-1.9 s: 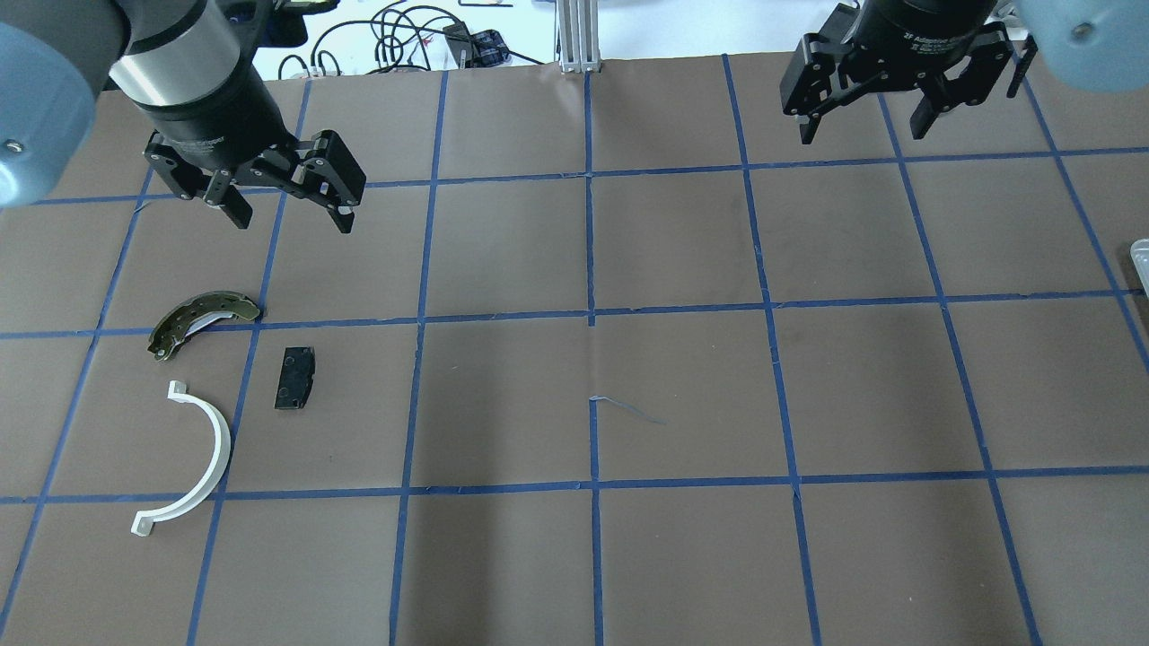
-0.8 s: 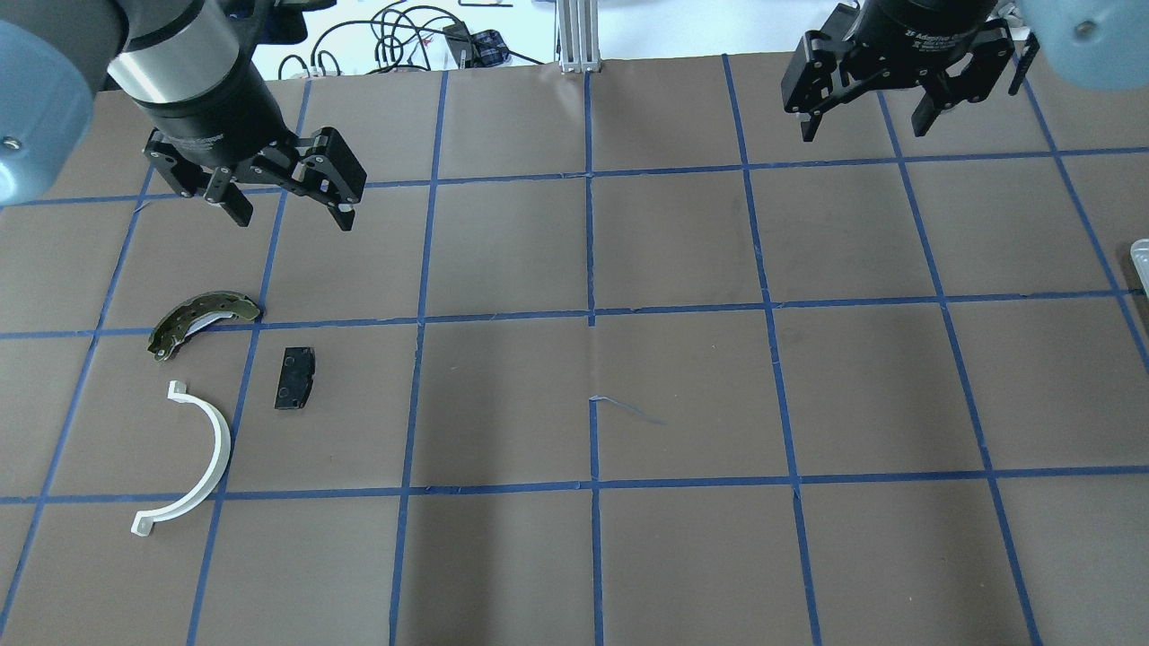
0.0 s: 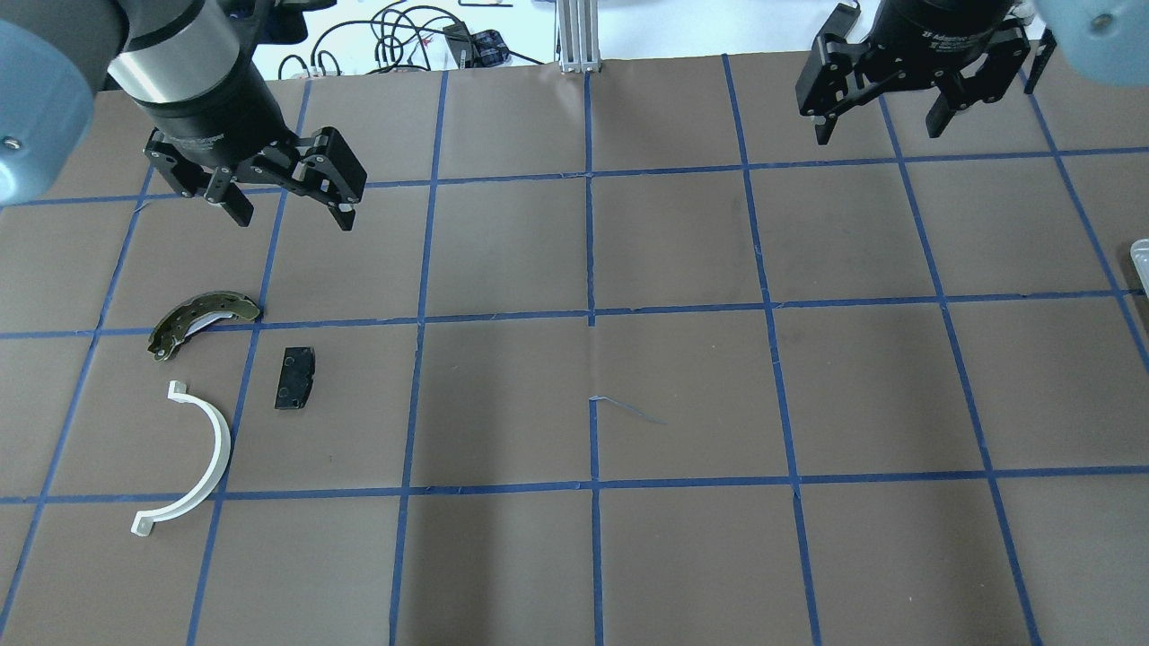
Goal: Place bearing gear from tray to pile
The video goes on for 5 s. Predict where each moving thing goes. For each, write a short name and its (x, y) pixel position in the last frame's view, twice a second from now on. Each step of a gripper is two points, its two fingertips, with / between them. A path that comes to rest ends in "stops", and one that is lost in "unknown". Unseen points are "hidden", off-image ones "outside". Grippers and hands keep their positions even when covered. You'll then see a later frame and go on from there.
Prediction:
robot's right gripper: (825, 136)/(927, 130) (899, 138)/(1002, 126) (1034, 140)/(1138, 125) outside outside outside outside outside outside outside outside

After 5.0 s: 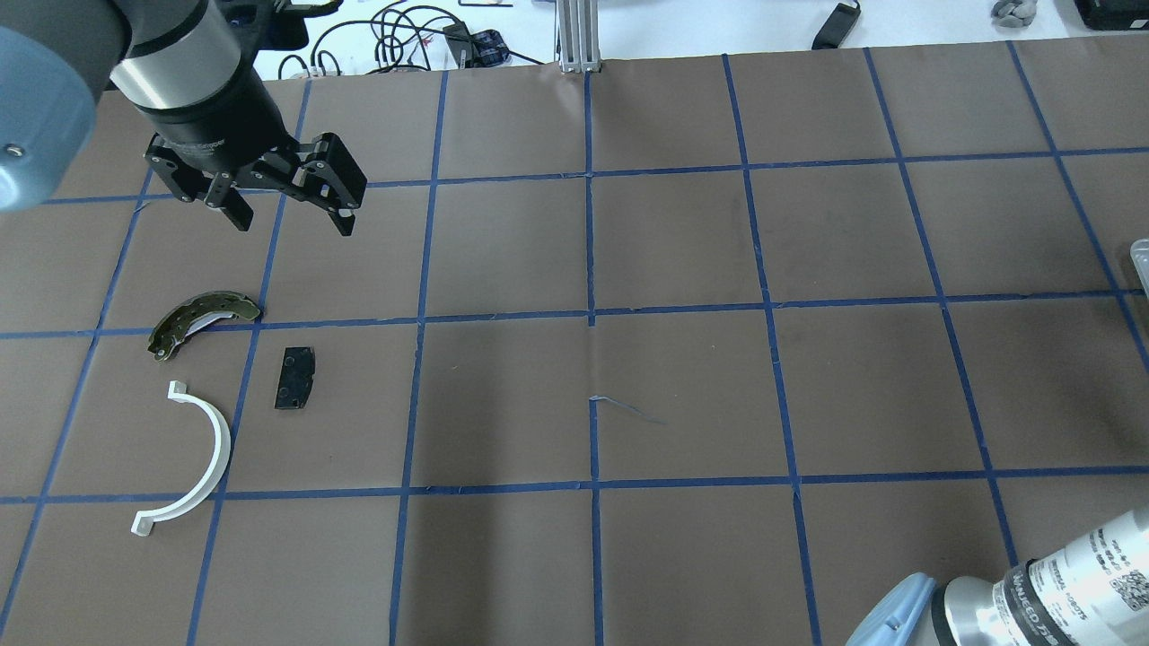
robot's left gripper: (253, 223)/(346, 227) (252, 223)/(346, 227) (252, 223)/(346, 227) (252, 223)/(346, 227) (254, 224)/(347, 227) (254, 223)/(347, 227) (253, 224)/(347, 228) (257, 227)/(349, 230) (261, 236)/(353, 239) (266, 240)/(356, 243) (342, 284)/(418, 284)
robot's right gripper: outside outside outside (1103, 263)/(1119, 260) (960, 258)/(979, 257) (793, 263)/(812, 263) (662, 297)/(680, 298) (573, 341)/(591, 342) (542, 371)/(559, 372) (532, 365)/(577, 367) (590, 305)/(656, 303)

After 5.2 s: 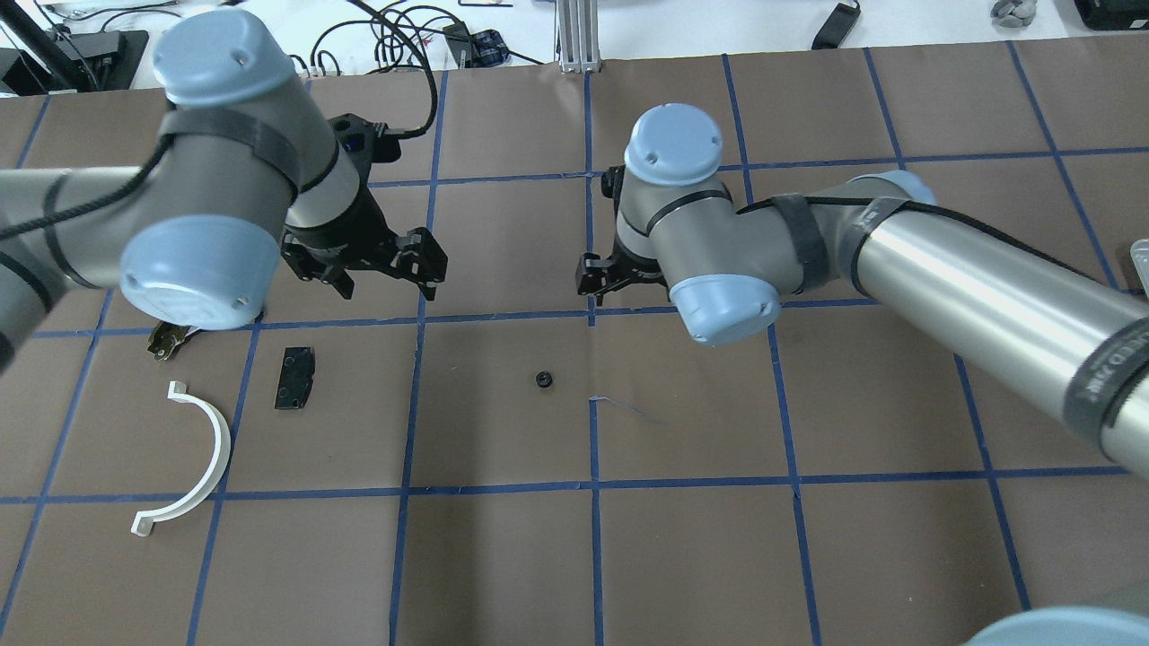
small black bearing gear: (544, 379) (544, 379) (544, 379) (544, 379) (544, 379) (540, 374) (505, 335) (420, 313) (279, 311) (244, 349) (247, 377)
robot's left gripper: (378, 305)/(451, 306) (462, 341)/(531, 340) (495, 356)/(560, 355) (512, 371)/(574, 371) (526, 378)/(570, 379) (539, 374)/(556, 374) (498, 323)/(514, 323) (372, 288)/(388, 289) (270, 305)/(285, 306) (237, 350)/(251, 352) (225, 367)/(257, 372)
robot's right gripper: (630, 285)/(696, 281) (764, 245)/(835, 243) (920, 246)/(997, 243) (1084, 282)/outside outside outside outside outside outside outside outside

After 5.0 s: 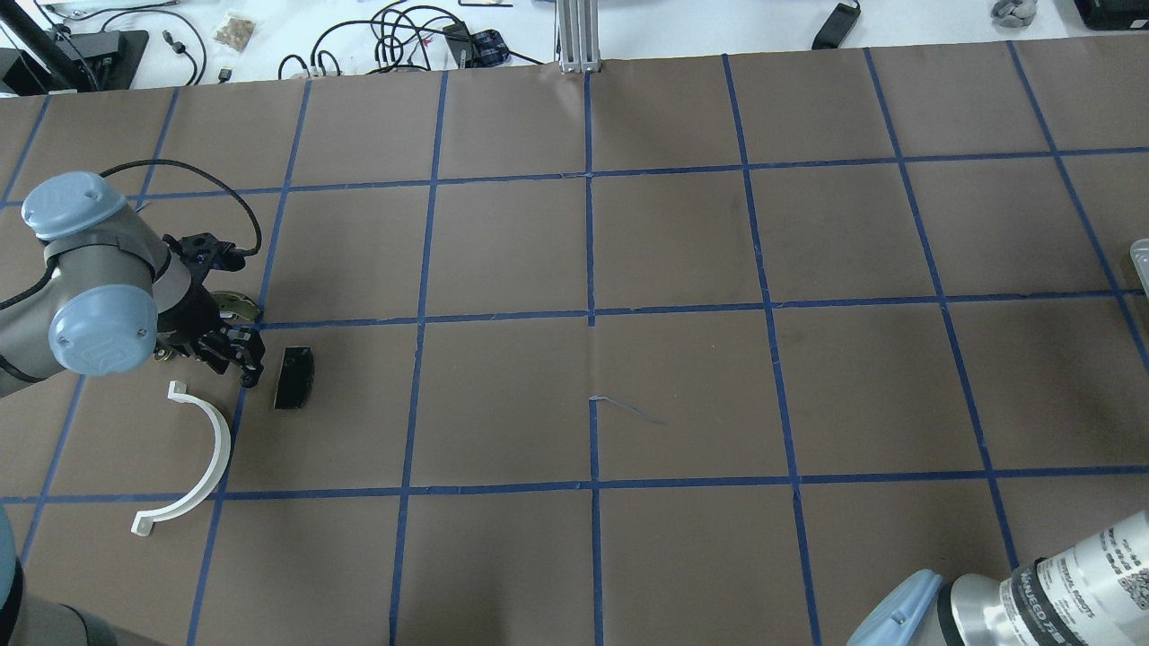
small black bearing gear: hidden hidden hidden hidden hidden hidden (781, 272) (627, 325) (554, 364) stops
robot's left gripper: (223, 366)/(259, 371) (218, 323)/(277, 332) (236, 251)/(304, 256) (268, 218)/(351, 225) (272, 232)/(363, 237) (277, 234)/(368, 239) (278, 233)/(369, 238) (278, 233)/(369, 238) (276, 233)/(367, 238) (278, 235)/(369, 239) (301, 266)/(386, 272)
robot's right gripper: outside outside outside outside (1068, 286)/(1086, 284) (888, 264)/(906, 265) (718, 283)/(736, 286) (590, 332)/(607, 336) (549, 360)/(565, 364) (542, 355)/(577, 364) (598, 270)/(664, 281)

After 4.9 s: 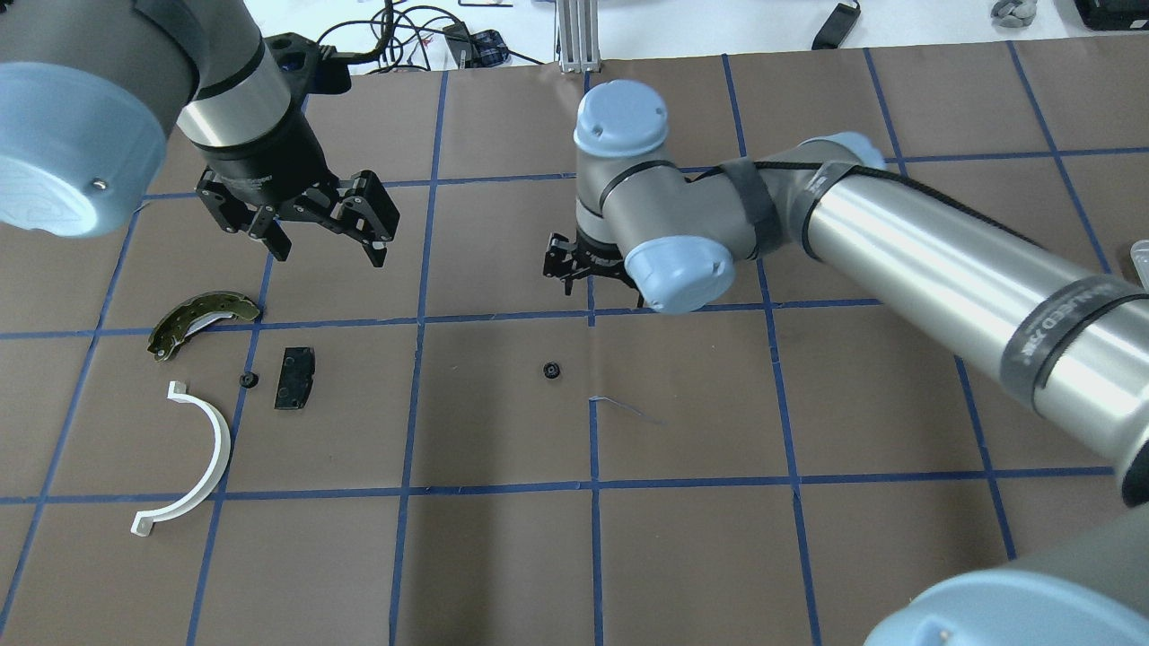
small black bearing gear: (551, 371) (551, 371) (551, 371) (551, 371) (550, 370) (548, 368) (546, 365) (484, 315) (429, 290) (284, 325) (233, 349)
robot's left gripper: (290, 253)/(378, 258) (379, 322)/(453, 329) (456, 350)/(523, 354) (491, 355)/(554, 358) (508, 360)/(570, 364) (526, 365)/(561, 367) (537, 359)/(553, 360) (490, 300)/(507, 302) (367, 287)/(383, 290) (260, 321)/(275, 325) (228, 354)/(241, 358)
robot's right gripper: (572, 291)/(637, 304) (735, 198)/(812, 204) (800, 173)/(896, 176) (777, 190)/(877, 185) (778, 207)/(874, 189) (782, 207)/(878, 188) (788, 203)/(887, 190) (793, 201)/(895, 192) (800, 216)/(903, 212) stops

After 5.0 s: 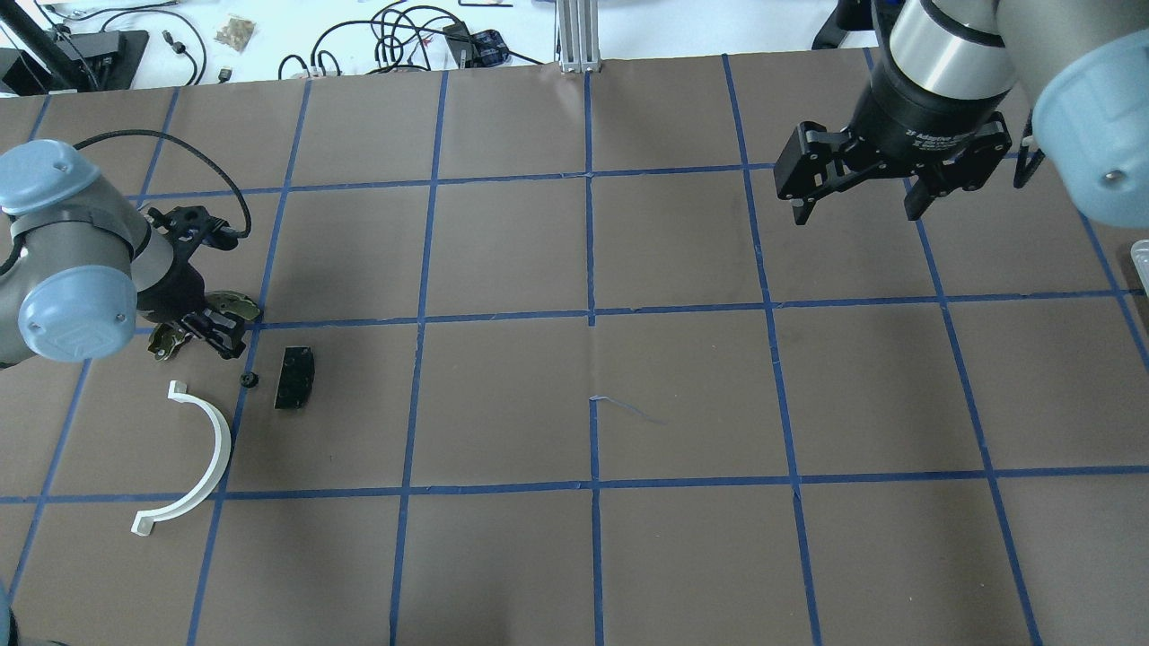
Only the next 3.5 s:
small black bearing gear: (232, 350) (248, 377) stops
robot's left gripper: (229, 355)/(242, 360) (232, 362)/(254, 369) (206, 331)/(259, 350) (223, 250)/(293, 260) (280, 188)/(369, 191) (299, 189)/(390, 192) stops
robot's right gripper: (801, 217)/(904, 213) (800, 217)/(903, 214) (800, 218)/(903, 214) (800, 218)/(902, 215) (799, 217)/(901, 214) (818, 201)/(920, 198) stops

